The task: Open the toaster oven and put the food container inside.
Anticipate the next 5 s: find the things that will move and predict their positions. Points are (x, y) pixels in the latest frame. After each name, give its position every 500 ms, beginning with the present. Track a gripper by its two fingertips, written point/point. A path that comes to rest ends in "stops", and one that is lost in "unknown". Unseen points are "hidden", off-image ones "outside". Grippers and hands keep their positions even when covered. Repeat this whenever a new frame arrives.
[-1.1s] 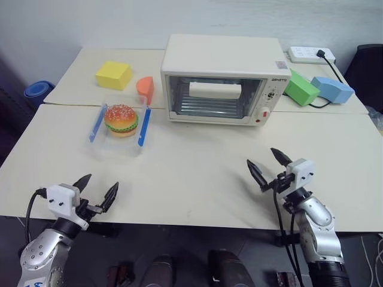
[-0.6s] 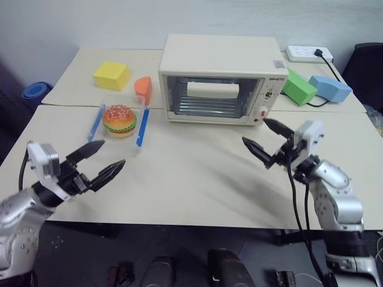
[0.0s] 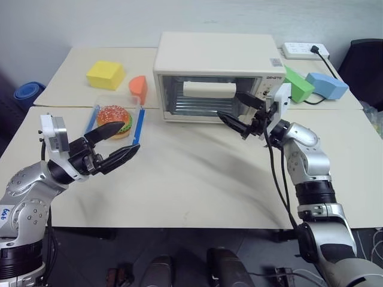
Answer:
glass toaster oven door: (209, 96) (206, 112) (206, 117) (207, 132) (207, 138) (206, 142) (208, 142) (212, 142) stops
clear food container with blue clips: (114, 126) (113, 126) (113, 126) (115, 126) (117, 126) (117, 126) (119, 125) (124, 123) (125, 125) (129, 130) (134, 128)
toy hamburger: (114, 121) (113, 122) (114, 122) (115, 121) (117, 121) (118, 121) (120, 121) (125, 119) (127, 121) (133, 124) (141, 125)
left gripper: (124, 123)/(140, 145) (123, 116)/(138, 135) (151, 88)/(153, 90) (171, 121)/(172, 124) (175, 132)/(178, 138) (175, 138)/(181, 147) (117, 148)/(133, 152) (89, 158)/(103, 157) (118, 139)/(113, 150) (108, 140)/(108, 143) (106, 127)/(108, 130)
right gripper: (217, 112)/(233, 93) (211, 142)/(227, 118) (212, 149)/(228, 124) (218, 169)/(232, 144) (237, 172)/(253, 148) (258, 173)/(278, 148) (253, 171)/(269, 143) (243, 172)/(256, 142) (241, 170)/(255, 141) (241, 170)/(256, 141) (244, 173)/(259, 145)

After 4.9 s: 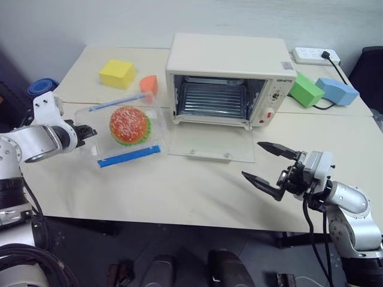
glass toaster oven door: (212, 142) (211, 142) (212, 143) (208, 142) (215, 143) (211, 142) (205, 141) (204, 141) (203, 142) (209, 119) (211, 96)
clear food container with blue clips: (122, 129) (183, 124) (210, 121) (211, 124) (219, 124) (212, 107) (206, 97) (205, 97) (203, 99) (207, 97) (208, 96)
toy hamburger: (130, 126) (186, 122) (214, 118) (218, 123) (226, 124) (219, 108) (211, 95) (212, 94) (211, 94) (214, 92) (215, 92)
left gripper: (95, 130)/(97, 133) (151, 115)/(151, 118) (181, 114)/(182, 117) (170, 99)/(170, 102) (181, 150)/(182, 152) (187, 125)/(189, 127) (188, 113)/(190, 115) (158, 131)/(163, 144) (133, 141)/(139, 167) (128, 121)/(138, 144) (126, 118)/(140, 139)
right gripper: (242, 172)/(257, 143) (253, 178)/(270, 152) (256, 182)/(277, 158) (256, 179)/(278, 155) (241, 166)/(243, 162) (235, 139)/(236, 137) (228, 121)/(230, 118) (249, 143)/(250, 140) (244, 161)/(246, 158) (246, 129)/(248, 126) (254, 100)/(257, 97)

